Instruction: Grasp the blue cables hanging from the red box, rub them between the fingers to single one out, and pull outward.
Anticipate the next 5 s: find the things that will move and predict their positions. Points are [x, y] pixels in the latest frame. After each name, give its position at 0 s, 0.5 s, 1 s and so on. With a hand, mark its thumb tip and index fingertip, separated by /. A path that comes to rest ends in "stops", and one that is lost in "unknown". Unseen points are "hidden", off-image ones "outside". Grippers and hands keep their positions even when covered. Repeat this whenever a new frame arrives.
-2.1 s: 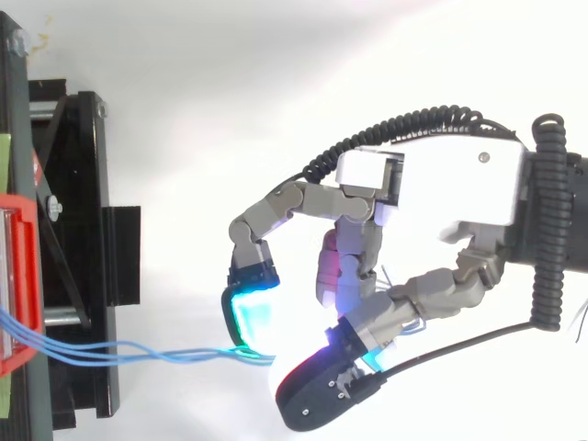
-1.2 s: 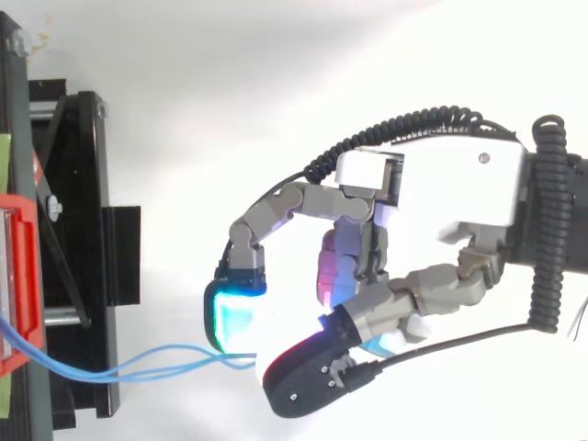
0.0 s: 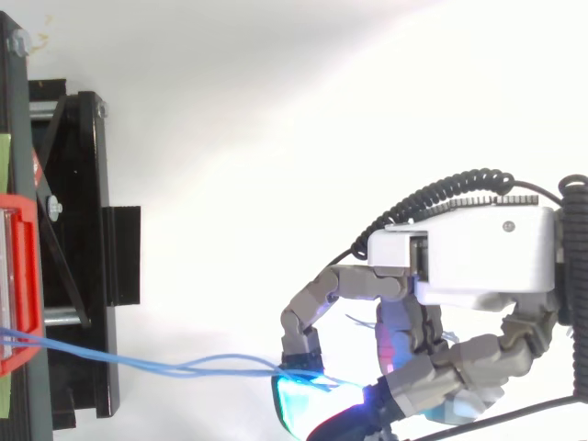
blue cables: [219, 367] [215, 348] [206, 329] [198, 308] [195, 306] [196, 325] [199, 327] [198, 331] [193, 336] [193, 339] [197, 345]
robot hand: [304, 439]/[300, 437] [300, 439]/[282, 414] [289, 412]/[270, 374] [282, 369]/[268, 333] [286, 333]/[275, 305] [293, 333]/[277, 301] [304, 349]/[277, 306] [303, 356]/[272, 306] [288, 345]/[263, 300] [286, 340]/[265, 304] [296, 356]/[277, 321]

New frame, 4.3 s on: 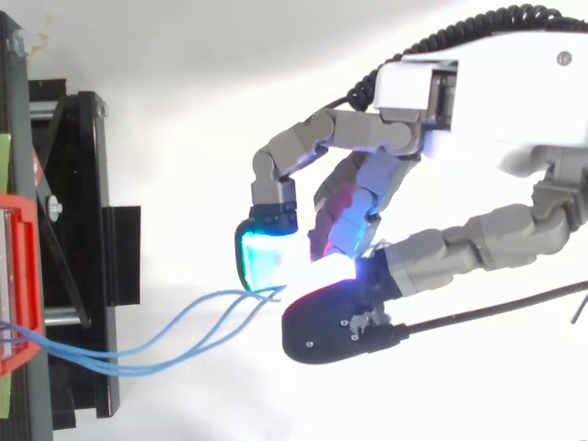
blue cables: [191, 336] [195, 342] [199, 349] [202, 354] [209, 367] [204, 363] [208, 375] [210, 377] [204, 374] stops
robot hand: [282, 333]/[261, 298] [292, 349]/[272, 314] [302, 365]/[283, 330] [312, 379]/[292, 344] [335, 409]/[286, 360] [310, 417]/[301, 379] [312, 439]/[287, 388] [316, 439]/[287, 391] [295, 416]/[288, 387] [297, 418]/[287, 389] [285, 398]/[289, 386]

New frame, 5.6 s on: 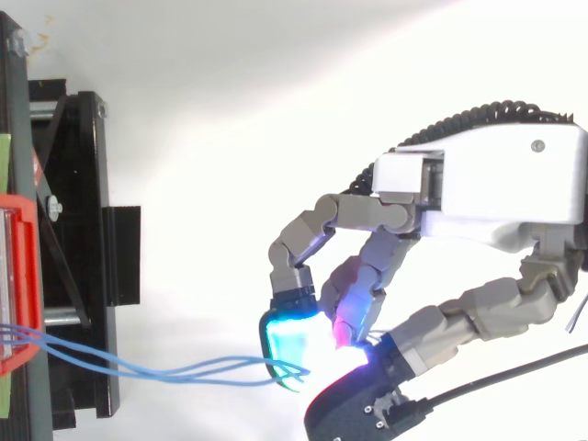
blue cables: [206, 374] [191, 376] [190, 375] [202, 376] [209, 376] [196, 380] [188, 384] [191, 380] [194, 376] [189, 379] [197, 383]
robot hand: [304, 432]/[292, 390] [297, 420]/[281, 388] [296, 422]/[281, 389] [299, 430]/[284, 390] [291, 418]/[286, 385] [278, 420]/[277, 394] [254, 370]/[272, 386] [260, 376]/[258, 367] [266, 382]/[244, 349] [265, 387]/[239, 347] [274, 407]/[252, 366]

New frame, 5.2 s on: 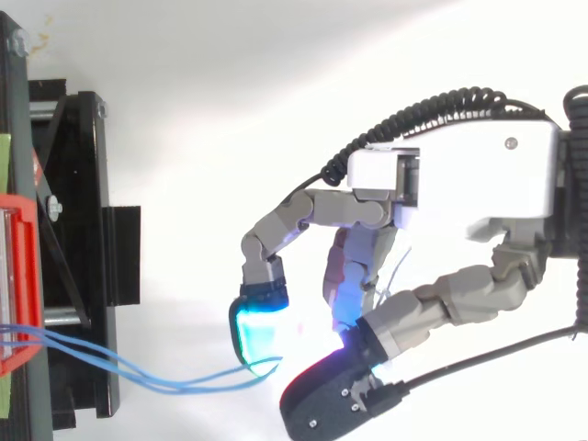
blue cables: [204, 384] [193, 384] [185, 397] [178, 409] [166, 407] [161, 416] [156, 398] [166, 406] [178, 413] [187, 405] [196, 397]
robot hand: [281, 419]/[261, 377] [257, 432]/[248, 380] [251, 436]/[231, 392] [244, 439]/[213, 404] [226, 439]/[205, 405] [213, 439]/[194, 400] [209, 434]/[196, 399] [221, 437]/[204, 401] [228, 427]/[216, 396] [223, 391]/[231, 379] [219, 360]/[243, 365]

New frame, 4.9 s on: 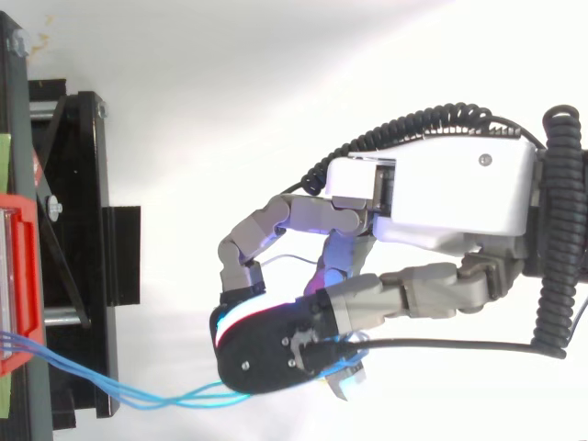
blue cables: [195, 399] [200, 387] [201, 365] [204, 350] [212, 345] [218, 342] [216, 343] [210, 346] [211, 348] [203, 341] [202, 335]
robot hand: [219, 362]/[243, 366] [219, 356]/[243, 364] [223, 363]/[238, 365] [232, 367]/[238, 364] [255, 387]/[251, 363] [271, 402]/[258, 363] [257, 402]/[243, 367] [264, 398]/[244, 364] [289, 419]/[249, 365] [273, 406]/[259, 361] [264, 381]/[262, 354]

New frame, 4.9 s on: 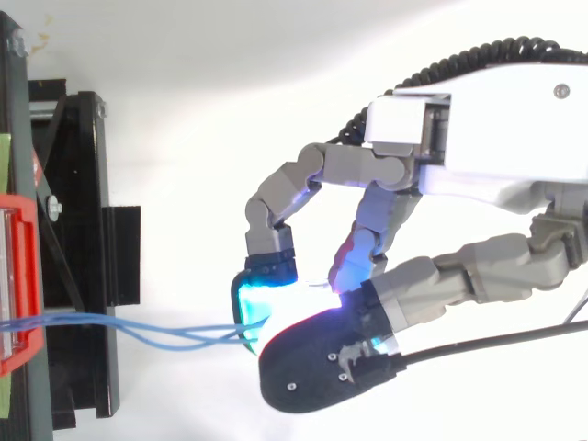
blue cables: [200, 336] [208, 332] [204, 331] [201, 331] [198, 324] [201, 316] [203, 308] [198, 294] [196, 285] [191, 266] [189, 266]
robot hand: [260, 377]/[261, 355] [278, 400]/[265, 353] [293, 406]/[262, 353] [277, 393]/[259, 353] [266, 372]/[258, 345] [279, 370]/[263, 333] [291, 369]/[267, 320] [284, 344]/[263, 306] [288, 336]/[268, 293] [282, 310]/[276, 275] [272, 291]/[282, 270]

